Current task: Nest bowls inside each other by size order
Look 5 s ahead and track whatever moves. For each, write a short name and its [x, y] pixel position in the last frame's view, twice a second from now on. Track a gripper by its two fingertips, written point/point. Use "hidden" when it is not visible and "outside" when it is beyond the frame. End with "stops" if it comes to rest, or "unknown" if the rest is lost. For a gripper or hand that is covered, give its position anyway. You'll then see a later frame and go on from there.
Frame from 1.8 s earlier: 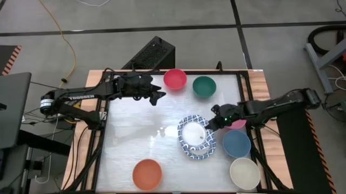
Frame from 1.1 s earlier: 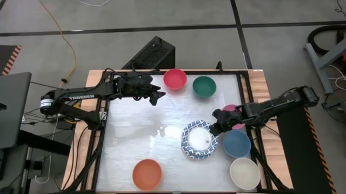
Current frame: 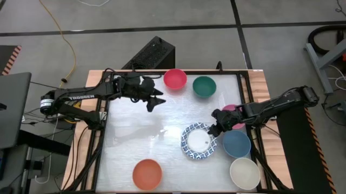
pink bowl: [234, 117] [234, 117] [234, 117] [234, 117] [234, 117] [230, 113] [224, 106] [218, 99] [211, 94] [203, 92] [197, 93]
robot's left gripper: [163, 94]/[166, 101] [162, 100]/[163, 106] [161, 101]/[163, 108] [161, 101]/[163, 108] [161, 101]/[163, 107] [161, 100]/[163, 107] [161, 99]/[163, 105] stops
robot's right gripper: [207, 133]/[210, 131] [211, 132]/[214, 129] [220, 124]/[224, 120] [222, 126]/[226, 122] [224, 125]/[226, 123] [222, 122]/[222, 122] [216, 116]/[216, 116] [214, 109]/[214, 109] [207, 106]/[207, 106] [202, 105]/[202, 105] [198, 106]/[198, 105]

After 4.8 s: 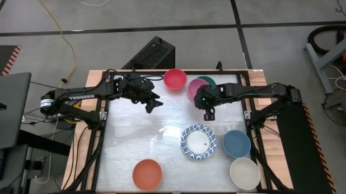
pink bowl: [199, 91] [195, 97] [190, 103] [187, 109] [187, 117] [193, 126] [198, 129] [200, 129] [199, 132] [199, 135] [198, 136]
robot's right gripper: [199, 105]/[199, 105] [196, 111]/[196, 111] [193, 116]/[193, 116] [191, 122]/[190, 122] [192, 131]/[192, 131] [201, 141]/[201, 141] [208, 140]/[208, 140] [210, 142]/[210, 141] stops

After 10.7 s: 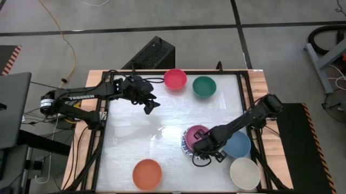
robot's right gripper: [209, 151]/[205, 147] [204, 144]/[202, 141] [198, 142]/[198, 142] [195, 145]/[195, 145] [198, 145]/[198, 145] [196, 144]/[196, 144] [197, 145]/[196, 144] [194, 144]/[193, 142] [195, 142]/[194, 141] [203, 138]/[202, 136] [217, 133]/[218, 131]

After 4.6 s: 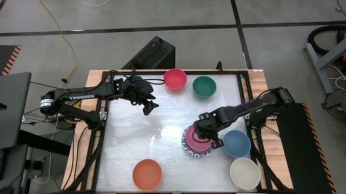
blue bowl: [237, 144] [237, 144] [237, 144] [237, 144] [237, 144] [238, 143] [239, 140] [238, 138] [235, 132] [231, 122] [227, 113]
robot's right gripper: [207, 137]/[206, 135] [220, 133]/[221, 131] [227, 141]/[229, 139] [226, 149]/[232, 143] [224, 151]/[230, 145] [224, 150]/[230, 144] [227, 148]/[229, 146] [228, 148]/[228, 148] [227, 143]/[228, 142] [225, 134]/[225, 133] [221, 124]/[221, 124]

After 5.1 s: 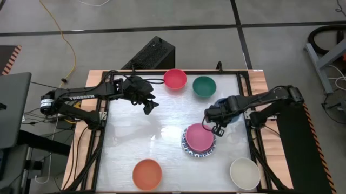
blue bowl: [227, 111] [218, 105] [211, 103] [204, 100] [197, 109] [196, 116] [198, 122] [202, 129] [200, 130] stops
robot's right gripper: [221, 122]/[221, 122] [214, 114]/[214, 113] [210, 111]/[210, 111] [207, 113]/[207, 113] [205, 121]/[205, 120] [205, 127]/[205, 127] [210, 133]/[210, 133] [215, 136]/[215, 136] [214, 136]/[213, 136] [212, 138]/[212, 138] [212, 140]/[211, 140]

